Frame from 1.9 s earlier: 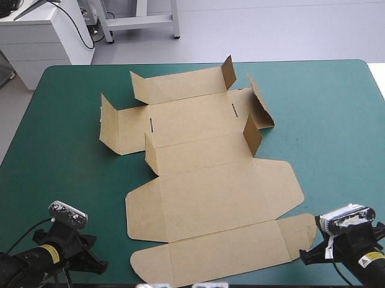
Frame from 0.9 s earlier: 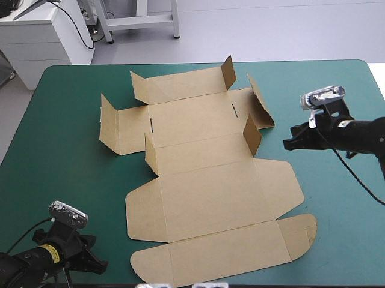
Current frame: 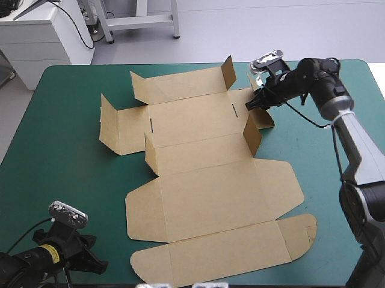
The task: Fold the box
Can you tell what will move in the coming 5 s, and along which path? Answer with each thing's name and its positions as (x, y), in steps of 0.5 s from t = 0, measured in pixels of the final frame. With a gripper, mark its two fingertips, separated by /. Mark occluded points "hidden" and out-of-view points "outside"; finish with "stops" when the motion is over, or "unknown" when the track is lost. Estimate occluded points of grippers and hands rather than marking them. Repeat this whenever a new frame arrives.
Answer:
brown cardboard box: (206, 174) (205, 174) (204, 174) (201, 175) (199, 181) (204, 191) (206, 194) (205, 190) (205, 186) (205, 184) (205, 183)
right gripper: (252, 101)/(268, 94) (252, 99)/(263, 94) (251, 96)/(258, 93) (247, 93)/(250, 91) (229, 92)/(232, 90) (199, 97)/(200, 94) (182, 99)/(183, 96) (177, 100)/(177, 97) (171, 101)/(172, 97) (168, 103)/(167, 93) (167, 107)/(164, 85)

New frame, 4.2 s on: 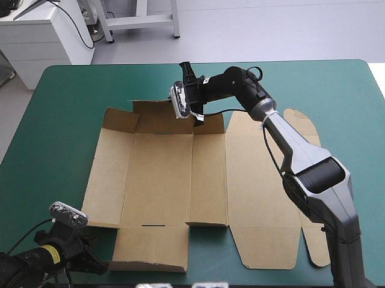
left gripper: (94, 238)/(97, 240) (94, 238)/(97, 240) (94, 238)/(97, 240) (94, 238)/(97, 240) (94, 237)/(97, 240) (94, 237)/(97, 239) (94, 237)/(97, 239) (93, 236)/(96, 239) (93, 236)/(96, 239) (88, 227)/(91, 230) (92, 209)/(96, 212)
right gripper: (169, 101)/(169, 98) (168, 105)/(166, 90) (172, 104)/(170, 79) (199, 81)/(206, 59) (236, 63)/(252, 46) (298, 66)/(321, 54) (321, 69)/(347, 61) (328, 113)/(355, 104) (324, 172)/(337, 166) (321, 194)/(325, 191) (322, 195)/(325, 191)

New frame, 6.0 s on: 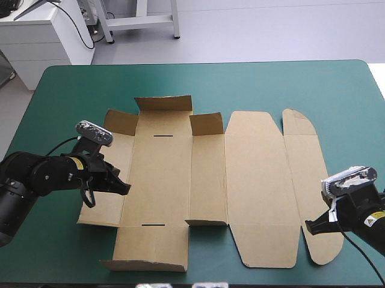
left gripper: (117, 169)/(120, 172) (79, 166)/(82, 169) (77, 167)/(80, 170) (77, 162)/(79, 166) (77, 158)/(77, 163) (72, 163)/(72, 168) (85, 174)/(78, 183) (98, 184)/(85, 197) (110, 192)/(96, 203) (115, 194)/(104, 202) (113, 195)/(109, 199)

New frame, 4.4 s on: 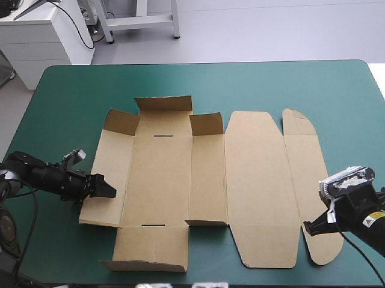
brown cardboard box: (205, 183) (206, 183) (205, 183) (207, 173) (215, 167) (221, 175) (219, 185) (215, 196) (212, 200) (209, 199) (206, 200)
left gripper: (115, 193)/(103, 203) (114, 195)/(108, 200) (112, 189)/(109, 193) (117, 158)/(115, 161) (127, 127)/(125, 130) (151, 109)/(151, 112) (166, 110)/(166, 113) (176, 117)/(176, 120) (185, 121)/(184, 125) (185, 120)/(184, 124) (181, 119)/(180, 123)
right gripper: (319, 195)/(322, 191) (319, 195)/(322, 191) (319, 195)/(322, 191) (319, 195)/(322, 191) (319, 194)/(322, 191) (319, 194)/(322, 190) (320, 191)/(323, 188) (321, 188)/(324, 184) (322, 183)/(325, 179) (321, 159)/(323, 155) (311, 121)/(313, 117)

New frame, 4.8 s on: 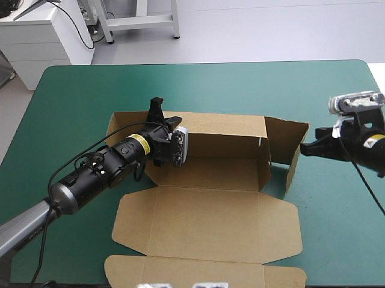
brown cardboard box: (207, 200) (205, 200) (205, 200) (204, 201) (203, 201) (201, 202) (197, 203) (197, 202) (197, 202) (199, 202) (213, 202)
left gripper: (182, 119)/(181, 123) (179, 119)/(179, 124) (179, 119)/(179, 124) (179, 119)/(179, 124) (179, 120)/(179, 124) (179, 120)/(179, 124) (179, 123)/(179, 127) (180, 123)/(180, 127) (180, 123)/(180, 127) (181, 122)/(180, 127) (202, 128)/(199, 148)
right gripper: (315, 133)/(318, 128) (301, 100)/(304, 96) (281, 114)/(282, 110) (276, 125)/(278, 122) (272, 139)/(275, 135) (268, 155)/(271, 152) (261, 169)/(263, 166) (250, 179)/(270, 162) (248, 169)/(267, 154) (251, 160)/(260, 154) (257, 154)/(262, 151)

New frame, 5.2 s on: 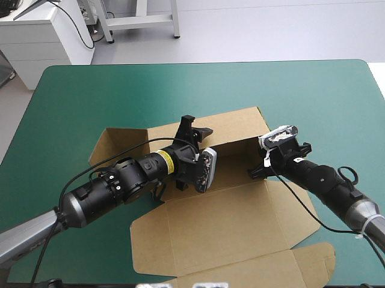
brown cardboard box: (218, 203) (224, 205) (224, 205) (224, 204) (223, 203) (224, 201) (228, 196) (233, 191) (233, 185) stops
left gripper: (212, 131)/(208, 158) (205, 137)/(203, 156) (192, 143)/(192, 148) (143, 132)/(144, 137) (94, 122)/(96, 125) (59, 114)/(61, 117) stops
right gripper: (259, 152)/(263, 149) (259, 152)/(263, 149) (259, 152)/(264, 149) (261, 151)/(265, 148) (262, 150)/(266, 147) (263, 147)/(268, 144) (265, 142)/(269, 139) (267, 136)/(271, 134) (266, 130)/(276, 128) (269, 114)/(279, 115) (271, 113)/(277, 114)

